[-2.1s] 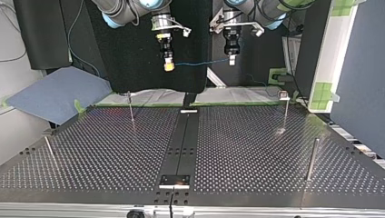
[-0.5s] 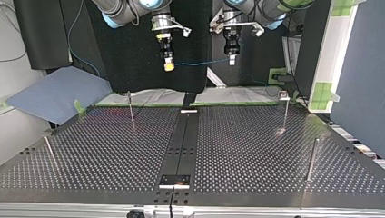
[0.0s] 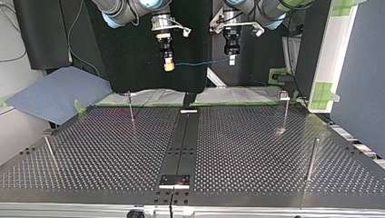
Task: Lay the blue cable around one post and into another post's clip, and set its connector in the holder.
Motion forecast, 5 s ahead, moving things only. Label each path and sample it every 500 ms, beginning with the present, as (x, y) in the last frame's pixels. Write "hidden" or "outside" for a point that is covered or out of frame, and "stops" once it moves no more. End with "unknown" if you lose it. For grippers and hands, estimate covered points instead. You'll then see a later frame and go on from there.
blue cable: (220, 61) (220, 61) (220, 61) (219, 61) (217, 67) (219, 78) (228, 88) (239, 98) (254, 108) (272, 117) (283, 129)
robot's left gripper: (232, 64) (232, 64) (232, 65) (228, 65) (227, 69) (233, 80) (249, 93) (267, 99) (291, 113) (331, 121) (365, 135)
robot's right gripper: (169, 66) (169, 66) (169, 66) (172, 63) (170, 63) (169, 78) (171, 93) (178, 101) (190, 110) (196, 117) (201, 124)

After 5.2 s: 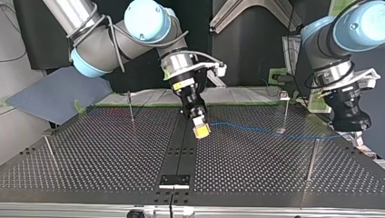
blue cable: (285, 135) (289, 148) (291, 152) (282, 151) (272, 153) (263, 154) (257, 153) (246, 149) (232, 144) (220, 138) (215, 129)
robot's left gripper: (359, 142) (361, 168) (373, 172) (350, 167) (336, 164) (324, 160) (319, 159) (316, 152) (310, 150) stops
robot's right gripper: (201, 128) (203, 133) (204, 138) (200, 139) (192, 142) (178, 141) (169, 132) (152, 126) (124, 118) (104, 109) (95, 91)

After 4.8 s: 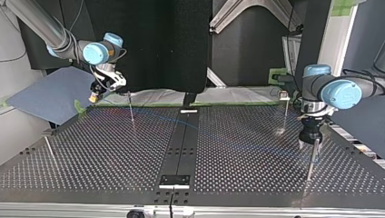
blue cable: (215, 132) (214, 123) (213, 116) (212, 109) (214, 107) (215, 105) stops
robot's left gripper: (310, 150) (310, 150) (310, 149) (310, 149) (310, 149) (310, 149) (309, 147) (309, 143) (310, 131) (333, 133) (371, 145)
robot's right gripper: (96, 98) (94, 80) (94, 60) (91, 59) (95, 63) (94, 70) (94, 76) stops

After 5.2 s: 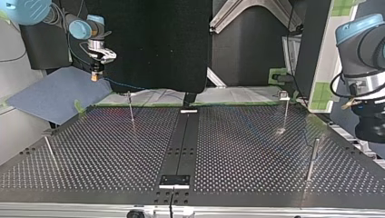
robot's left gripper: (380, 151) (368, 162) (362, 169) (330, 139) (317, 129) (323, 115) (324, 103) (324, 102) (324, 102) (323, 102) (303, 107)

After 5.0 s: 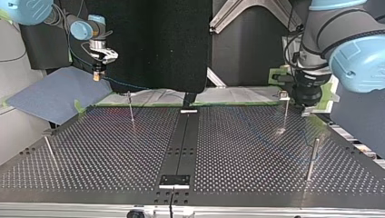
robot's left gripper: (303, 107) (261, 97) (239, 81) (219, 74) (200, 67) (177, 67) (165, 77) (162, 91) (167, 85) (167, 87) (171, 84)

